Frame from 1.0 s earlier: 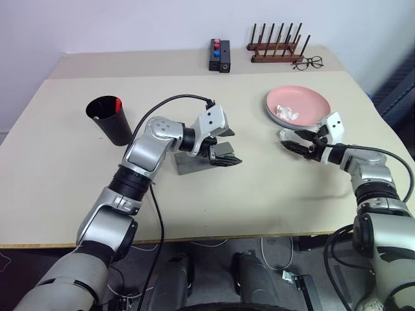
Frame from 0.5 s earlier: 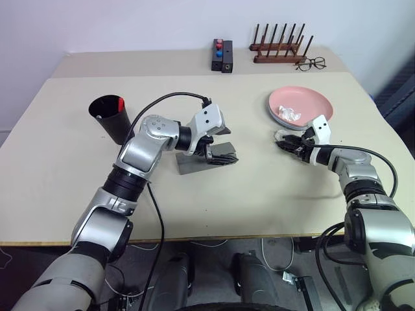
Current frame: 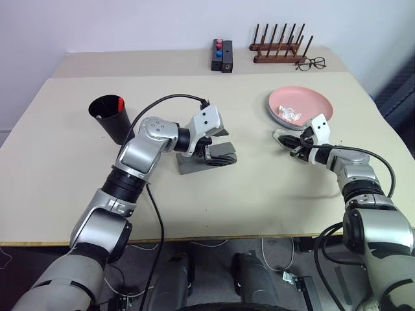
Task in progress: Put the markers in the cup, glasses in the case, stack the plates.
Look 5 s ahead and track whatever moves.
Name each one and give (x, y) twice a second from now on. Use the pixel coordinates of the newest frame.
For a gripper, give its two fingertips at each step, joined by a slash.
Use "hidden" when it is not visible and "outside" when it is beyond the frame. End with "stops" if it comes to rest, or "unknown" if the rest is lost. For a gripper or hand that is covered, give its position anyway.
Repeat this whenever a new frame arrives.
crumpled white tissue: (282, 138) (282, 138) (282, 138) (282, 138) (282, 138) (281, 138) (279, 135) (290, 115) (312, 99) (312, 106) (312, 112)
left gripper: (229, 133)/(236, 160) (231, 133)/(240, 160) (231, 134)/(239, 160) (228, 135)/(236, 161) (226, 136)/(234, 161) (224, 135)/(232, 161) (221, 135)/(230, 161) (223, 134)/(232, 160) (215, 132)/(227, 156) (212, 123)/(227, 144) (209, 114)/(228, 132)
right gripper: (280, 136)/(278, 138) (279, 124)/(277, 126) (283, 118)/(280, 121) (286, 121)/(275, 131) (286, 126)/(269, 139) (281, 134)/(267, 144) (277, 132)/(274, 135) (289, 114)/(286, 116) (311, 98)/(307, 101) (309, 99)/(298, 107) (306, 100)/(288, 112)

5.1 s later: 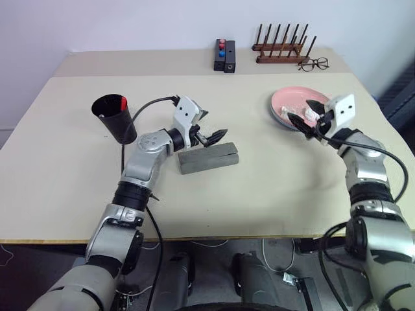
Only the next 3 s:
left gripper: (209, 112)/(228, 130) (218, 117)/(235, 139) (177, 142)/(194, 168) (135, 161)/(157, 184) (113, 169)/(137, 190) (116, 168)/(141, 189) (120, 167)/(144, 189)
right gripper: (306, 100)/(287, 113) (321, 122)/(305, 138) (322, 149)/(309, 167) (330, 161)/(317, 179) (339, 166)/(325, 183) (346, 166)/(331, 182) (353, 166)/(337, 180)

